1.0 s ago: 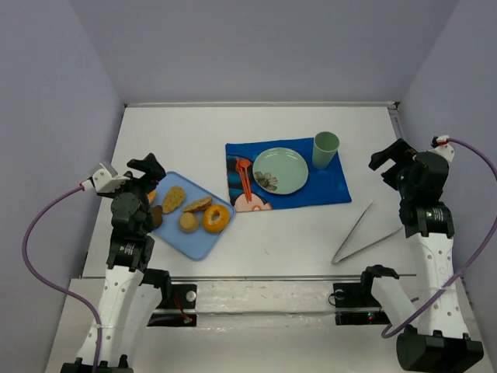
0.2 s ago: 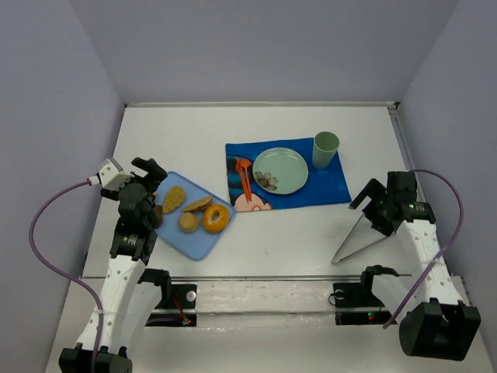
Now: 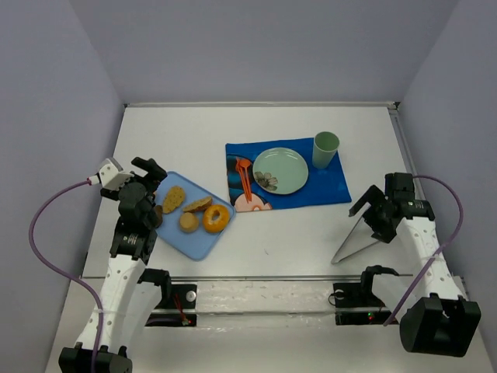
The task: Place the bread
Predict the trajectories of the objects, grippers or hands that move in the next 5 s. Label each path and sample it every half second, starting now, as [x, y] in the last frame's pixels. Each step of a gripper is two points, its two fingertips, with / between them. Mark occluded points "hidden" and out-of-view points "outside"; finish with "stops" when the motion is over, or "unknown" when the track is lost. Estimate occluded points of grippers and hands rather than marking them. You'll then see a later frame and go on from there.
metal tongs: [363, 236] [362, 236] [362, 236] [364, 226] [331, 177] [296, 190] [261, 203] [252, 210] [252, 210] [271, 185] [301, 179]
orange bagel: [216, 218] [216, 218] [216, 218] [216, 218] [216, 218] [216, 218] [216, 218] [215, 219] [213, 221] [232, 183] [271, 173]
robot's right gripper: [351, 215]/[372, 233] [351, 226]/[370, 247] [350, 235]/[364, 250] [362, 225]/[366, 229] [319, 184]/[329, 185] [267, 207]/[279, 197] [255, 210]/[266, 200] [250, 218]/[259, 211] [251, 217]/[255, 215] [261, 197]/[266, 195] [296, 185]/[303, 185]

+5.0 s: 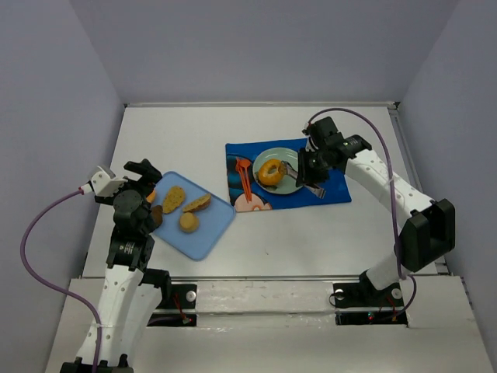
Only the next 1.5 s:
metal tongs: [301, 180] [308, 179] [361, 194] [369, 221]
robot's right gripper: [296, 184]/[302, 184] [303, 184]/[316, 184] [350, 191]/[365, 199] [353, 221]/[369, 238]

